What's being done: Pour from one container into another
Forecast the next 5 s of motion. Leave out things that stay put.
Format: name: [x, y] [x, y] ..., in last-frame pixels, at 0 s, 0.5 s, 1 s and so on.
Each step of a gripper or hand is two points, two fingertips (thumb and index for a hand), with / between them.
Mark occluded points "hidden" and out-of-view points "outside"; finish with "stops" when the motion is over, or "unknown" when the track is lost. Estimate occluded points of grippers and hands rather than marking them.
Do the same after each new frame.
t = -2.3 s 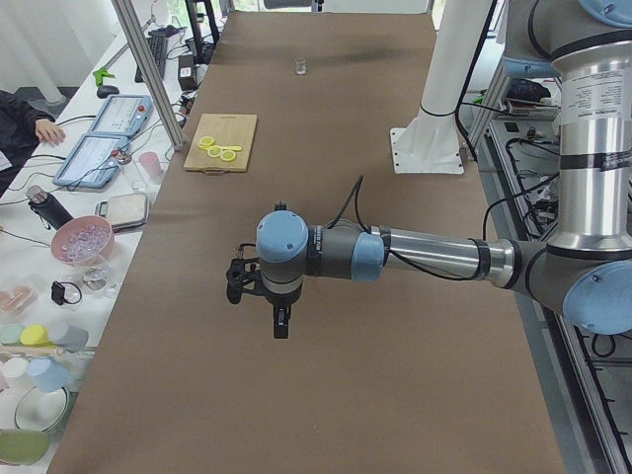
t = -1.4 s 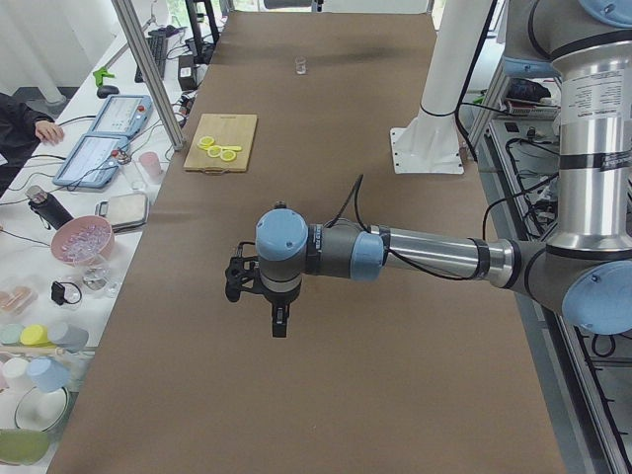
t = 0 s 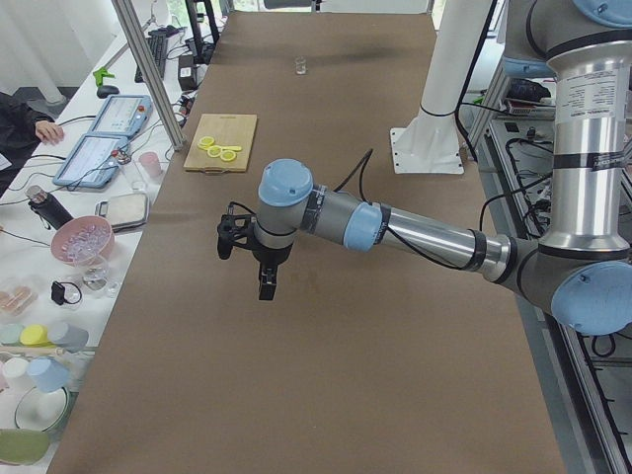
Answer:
person's hand: [42, 139]/[58, 142] [42, 137]/[57, 141] [36, 134]/[51, 139] [22, 129]/[34, 135] [14, 126]/[25, 132] outside outside outside outside outside outside
robot's left gripper: [263, 293]/[264, 259] [257, 273]/[257, 242] [250, 256]/[247, 229] [252, 239]/[247, 214] [254, 225]/[247, 200] [251, 214]/[244, 190] [253, 206]/[246, 183] [261, 206]/[256, 185] [272, 207]/[268, 187] [274, 214]/[270, 194] [276, 220]/[272, 200]
robot's right gripper: [318, 13]/[315, 4] [316, 13]/[312, 4] [314, 17]/[308, 9] [317, 25]/[309, 18] [315, 31]/[306, 24] [317, 39]/[308, 33] [315, 45]/[305, 38] [312, 50]/[302, 43] [313, 56]/[302, 49] stops

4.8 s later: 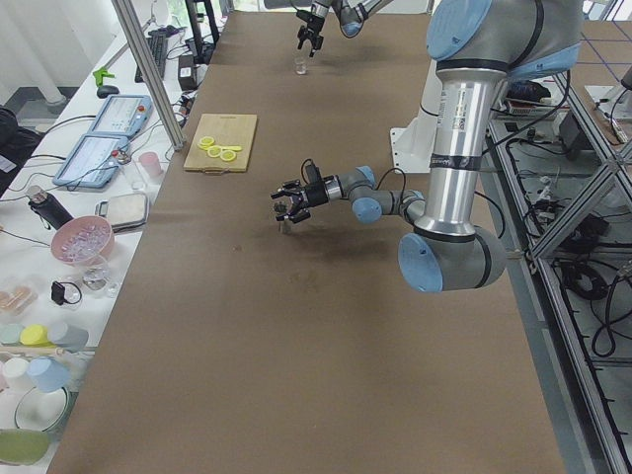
metal jigger: [281, 218] [281, 218] [281, 218] [281, 218] [281, 218] [281, 218] [281, 217] [281, 215] [282, 207] [282, 197] [284, 188]
robot's left gripper: [276, 218]/[272, 198] [277, 223]/[272, 203] [278, 226]/[274, 206] [279, 228]/[274, 209] [278, 227]/[275, 214] [278, 225]/[276, 217] [278, 224]/[276, 217] [277, 221]/[276, 217] [277, 214]/[276, 210] [277, 204]/[276, 199] [278, 194]/[278, 190]
robot's right gripper: [312, 59]/[301, 52] [311, 60]/[301, 53] [310, 62]/[299, 55] [307, 66]/[297, 59] [306, 68]/[296, 61] [306, 71]/[296, 63] [306, 72]/[295, 65] stops

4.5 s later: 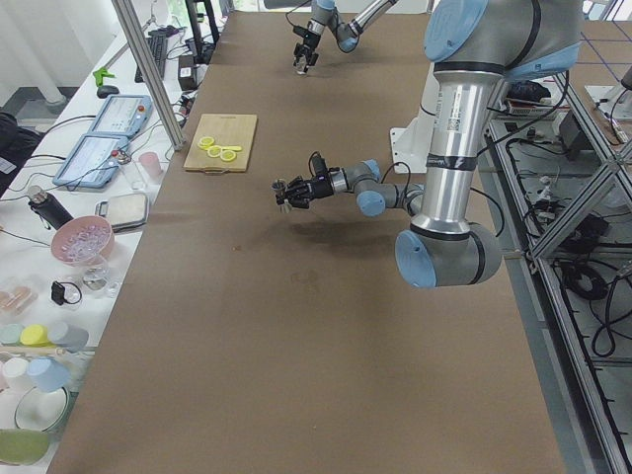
metal jigger: [282, 197] [284, 187] [286, 178] [292, 161] [298, 144] [303, 128] [303, 121] [303, 114] [304, 111] [305, 108] [306, 105]
small clear glass: [300, 66] [300, 66] [300, 66] [298, 64] [297, 61] [295, 59] [289, 54] [284, 51] [290, 55] [295, 60] [301, 64]
robot's left gripper: [277, 203]/[276, 199] [278, 194]/[278, 190] [282, 185]/[282, 181] [284, 168]/[285, 165] [291, 152]/[292, 148] [297, 133]/[300, 131] [300, 125]/[304, 124] [299, 116]/[303, 115] [302, 111]/[307, 111] [304, 108]/[308, 107] [304, 106]/[309, 106]
robot's right gripper: [305, 74]/[296, 68] [305, 75]/[297, 69] [305, 75]/[298, 70] [304, 75]/[298, 71] [304, 74]/[298, 71] [300, 68]/[294, 65] [290, 59]/[283, 56] [289, 62]/[281, 58] [299, 66]/[291, 62] [303, 72]/[295, 68] [306, 76]/[297, 72]

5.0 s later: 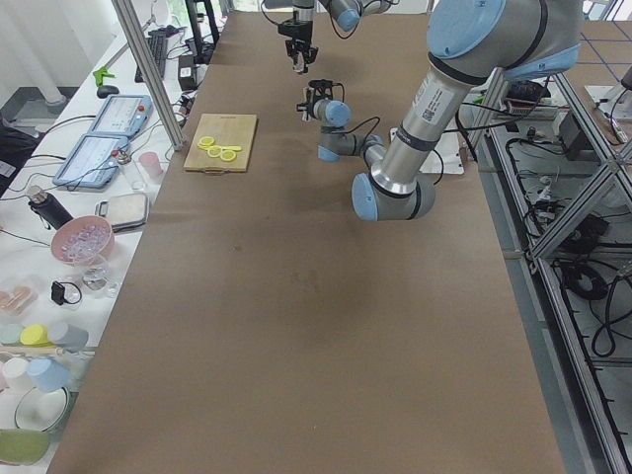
small clear glass: [300, 64] [305, 67] [310, 70] stops
robot's right gripper: [306, 75]/[297, 72] [312, 79]/[303, 76] [317, 82]/[308, 79] [320, 82]/[310, 79] stops

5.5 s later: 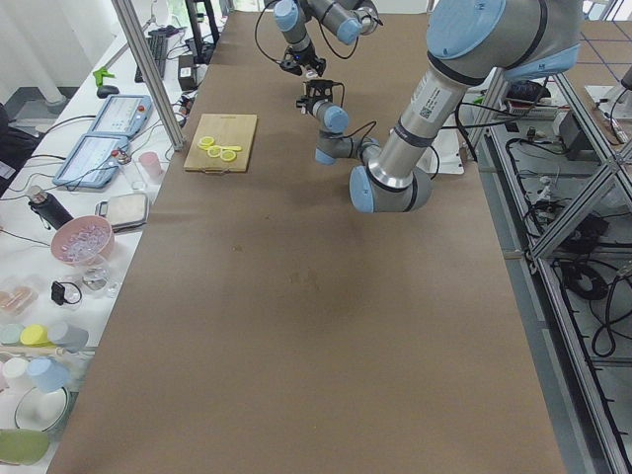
metal jigger: [306, 99] [306, 98] [306, 95] [305, 92] [304, 88] [303, 84] [302, 91] [300, 97] [299, 101] [292, 111] [283, 124]
small clear glass: [311, 73] [311, 69] [307, 60] [301, 50] [298, 42] [295, 36] [294, 33] [292, 29] [294, 28] [295, 34] [296, 42]
robot's left gripper: [304, 98]/[309, 98] [304, 98]/[309, 98] [304, 96]/[309, 96] [304, 93]/[309, 93] [302, 88]/[307, 88] [300, 84]/[305, 84] [299, 89]/[304, 89] [295, 99]/[300, 99] [292, 103]/[297, 101] [287, 109]/[291, 106] [278, 121]/[281, 118]
robot's right gripper: [322, 77]/[312, 74] [322, 74]/[312, 71] [315, 70]/[305, 66] [308, 59]/[299, 55] [302, 52]/[293, 48] [300, 46]/[292, 42] [297, 40]/[291, 36] [296, 39]/[291, 34] [297, 38]/[292, 33] [296, 42]/[292, 38] [298, 51]/[293, 47]

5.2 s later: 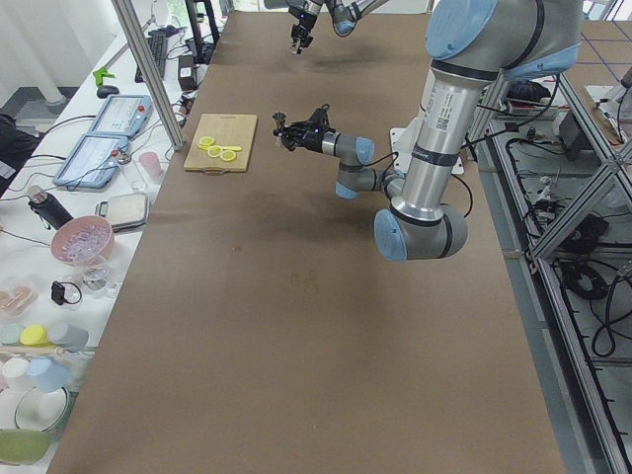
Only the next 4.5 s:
metal jigger: [279, 129] [274, 143] [269, 156] [268, 165] [267, 175] [267, 183] [267, 193] [267, 204] [266, 207] [266, 211]
small clear glass: [296, 46] [297, 53] [298, 58] [299, 61] stops
robot's left gripper: [275, 131]/[278, 127] [267, 147]/[270, 143] [264, 158]/[266, 154] [264, 170]/[265, 166] [263, 180]/[264, 175] [262, 189]/[263, 184] [262, 199]/[263, 194] [262, 209]/[263, 204] [261, 214]/[262, 209] [261, 216]/[261, 211]
robot's right gripper: [299, 55]/[294, 51] [300, 62]/[295, 58] [301, 67]/[296, 63] [302, 69]/[296, 65] [302, 71]/[296, 67] [302, 73]/[296, 69] [302, 73]/[297, 69] [302, 73]/[297, 69] stops

